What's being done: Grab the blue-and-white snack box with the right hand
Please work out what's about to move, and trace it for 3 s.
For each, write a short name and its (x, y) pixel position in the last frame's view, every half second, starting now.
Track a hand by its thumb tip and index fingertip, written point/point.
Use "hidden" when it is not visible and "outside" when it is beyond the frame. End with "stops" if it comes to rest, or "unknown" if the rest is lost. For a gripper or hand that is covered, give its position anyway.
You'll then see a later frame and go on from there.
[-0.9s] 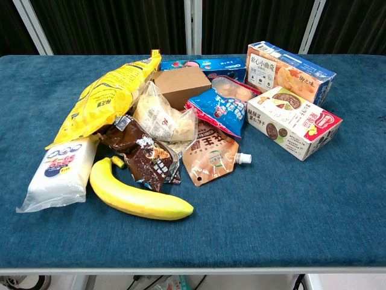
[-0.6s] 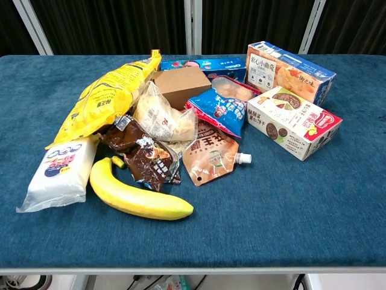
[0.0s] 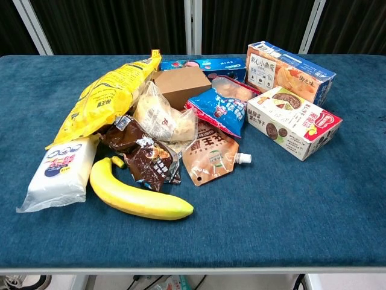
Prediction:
blue-and-white snack box with orange front: (290, 74) (290, 74) (290, 74) (292, 74) (293, 61) (266, 25) (206, 24)
right robot hand: outside (324, 69)/(327, 8) (283, 85)/(296, 41) (287, 84)/(299, 51) (288, 68)/(301, 42) (264, 29)/(282, 3) (215, 34)/(240, 3)

